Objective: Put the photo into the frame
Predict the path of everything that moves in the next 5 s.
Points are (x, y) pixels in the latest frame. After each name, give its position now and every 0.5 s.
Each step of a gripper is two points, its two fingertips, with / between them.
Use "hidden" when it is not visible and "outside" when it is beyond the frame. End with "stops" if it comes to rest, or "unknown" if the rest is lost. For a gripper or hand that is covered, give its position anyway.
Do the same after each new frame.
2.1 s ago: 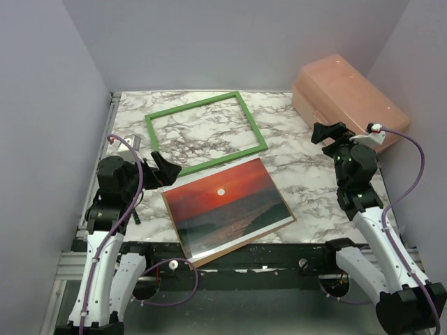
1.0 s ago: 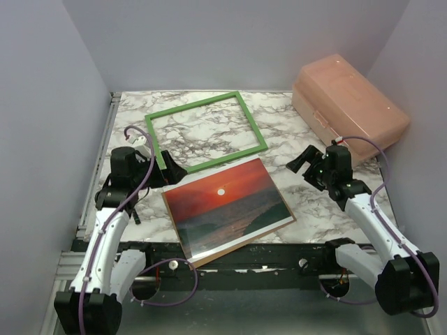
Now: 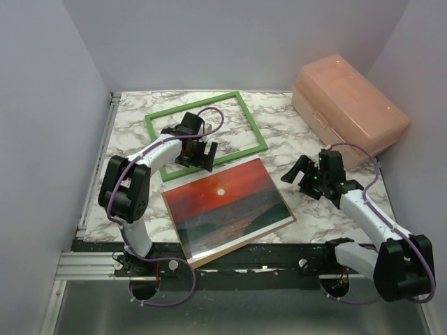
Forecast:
green wooden picture frame: (204, 132) (203, 132) (201, 132) (194, 135) (192, 137) (186, 139) (181, 138) (181, 140) (181, 140) (178, 141) (173, 142)
clear plastic sheet: (228, 208) (228, 208) (228, 208) (231, 210) (232, 211) (236, 218) (239, 223) stops
robot's left gripper: (190, 166)/(211, 170) (192, 160)/(210, 165) (194, 165)/(208, 169) (198, 164)/(204, 166) (202, 159)/(208, 161) (198, 151)/(203, 154) (196, 142)/(196, 142) (192, 164)/(209, 170) (197, 173)/(210, 177) (200, 170)/(204, 171) (200, 162)/(204, 163)
robot's right gripper: (283, 178)/(301, 189) (281, 177)/(298, 188) (280, 174)/(298, 185) (279, 173)/(296, 183) (277, 172)/(294, 182) (276, 172)/(293, 183) (272, 180)/(288, 191) (265, 183)/(281, 193) (251, 186)/(266, 194) (237, 185)/(253, 192) (224, 168)/(238, 175)

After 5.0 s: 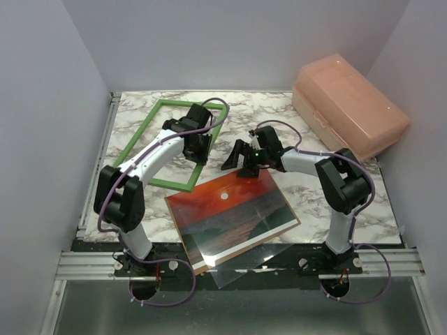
green wooden picture frame: (172, 142) (177, 160) (191, 170) (202, 175) (204, 169) (211, 163) (210, 163) (204, 159) (179, 155) (174, 150) (194, 155)
robot's left gripper: (200, 162)/(205, 163) (201, 183)/(205, 184) (213, 197)/(218, 198) (223, 204)/(228, 205) (204, 185)/(229, 190) (206, 179)/(233, 191) (211, 189)/(222, 194) (210, 188)/(216, 192) (185, 166)/(192, 168) (171, 134)/(178, 136) (185, 142)/(191, 144)
robot's right gripper: (224, 168)/(239, 176) (232, 175)/(249, 182) (230, 171)/(242, 181) (227, 166)/(233, 172) (230, 156)/(232, 159) (233, 151)/(237, 155) (233, 151)/(236, 155) (230, 148)/(235, 153) (231, 137)/(242, 150) (233, 140)/(245, 152) (239, 157)/(252, 169)

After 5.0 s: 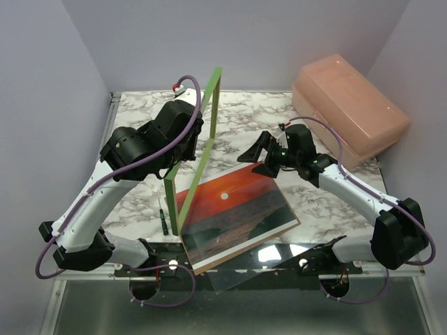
green wooden picture frame: (194, 155) (216, 160) (234, 165) (235, 167) (233, 164) (231, 160) (228, 154) (221, 136) (215, 128) (210, 125) (206, 124)
robot's left gripper: (185, 142)/(192, 144) (213, 155)/(219, 156) (209, 163)/(214, 162) (206, 174)/(210, 172) (192, 191)/(203, 188) (190, 200)/(196, 200) (187, 177)/(193, 176) (183, 157)/(189, 156) (177, 150)/(199, 147) (165, 149)/(187, 144) (146, 156)/(169, 151)
robot's right gripper: (239, 158)/(253, 169) (254, 180)/(267, 191) (262, 190)/(272, 196) (263, 196)/(272, 201) (267, 197)/(270, 199) (271, 187)/(275, 189) (266, 168)/(270, 169) (258, 151)/(261, 153) (251, 144)/(255, 146) (246, 143)/(249, 145) (243, 141)/(246, 143)

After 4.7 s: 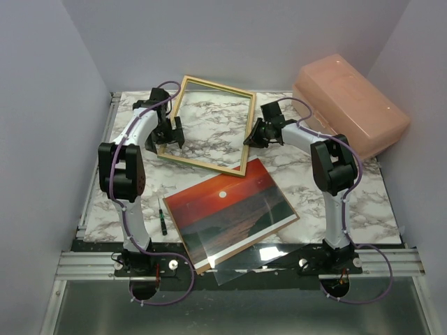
robot's left gripper: (157, 152)/(179, 147) (141, 158)/(165, 153) (138, 169)/(163, 163) (160, 178)/(181, 171) (178, 190)/(196, 183) (187, 205)/(206, 198) (181, 207)/(201, 199) (185, 207)/(204, 199) (192, 202)/(209, 194) (189, 213)/(207, 204) (194, 221)/(209, 212)
robot's right gripper: (245, 143)/(248, 145) (241, 138)/(244, 140) (241, 138)/(244, 140) (235, 134)/(246, 139) (244, 140)/(260, 147) (259, 175)/(277, 181) (272, 195)/(291, 203) (285, 188)/(305, 198) (287, 198)/(305, 211) (279, 189)/(295, 202) (283, 169)/(302, 180)

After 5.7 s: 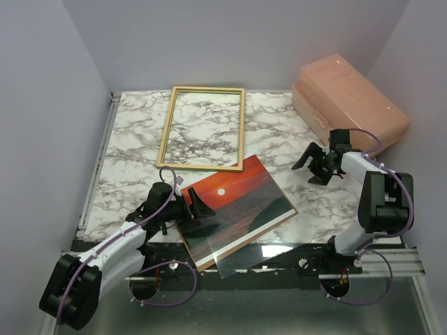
clear plastic sheet: (251, 220) (252, 220) (253, 221) (250, 222) (247, 223) stops
robot's left gripper: (200, 222)/(214, 213) (201, 223)/(215, 214) (198, 225)/(212, 217) (198, 220)/(211, 212) (187, 229)/(204, 218) (191, 225)/(206, 214) (192, 224)/(205, 213) (184, 226)/(201, 214) (176, 233)/(197, 221) (181, 231)/(201, 219) (182, 230)/(200, 219)
robot's right gripper: (293, 168)/(309, 181) (286, 167)/(299, 179) (284, 164)/(295, 176) (281, 165)/(290, 179) (289, 167)/(302, 180) (283, 175)/(295, 188) (279, 179)/(288, 192) (281, 182)/(292, 195) (284, 182)/(296, 194) (278, 182)/(289, 195) (277, 181)/(287, 193)

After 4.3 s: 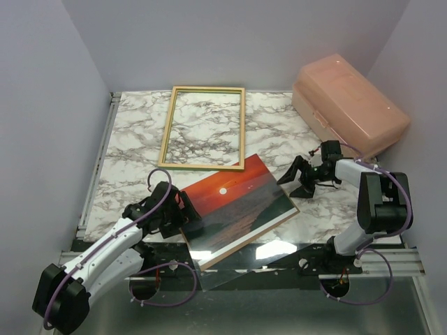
clear plastic sheet: (244, 226) (244, 225) (244, 225) (247, 219) (250, 212) (252, 210) (254, 208) (261, 211) (265, 212) (256, 210) (250, 208)
robot's left gripper: (180, 231)/(200, 219) (182, 231)/(201, 219) (181, 230)/(200, 219) (188, 231)/(203, 221) (199, 231)/(212, 220) (204, 230)/(215, 221) (205, 228)/(216, 220) (215, 233)/(228, 226) (224, 226)/(239, 222) (204, 217)/(221, 212) (195, 221)/(211, 215)
robot's right gripper: (278, 183)/(290, 195) (277, 181)/(288, 193) (277, 180)/(287, 192) (276, 170)/(286, 182) (269, 150)/(279, 161) (268, 144)/(278, 154) (268, 142)/(278, 153) (274, 150)/(288, 159) (281, 147)/(297, 155) (272, 147)/(286, 157) (264, 147)/(276, 157)

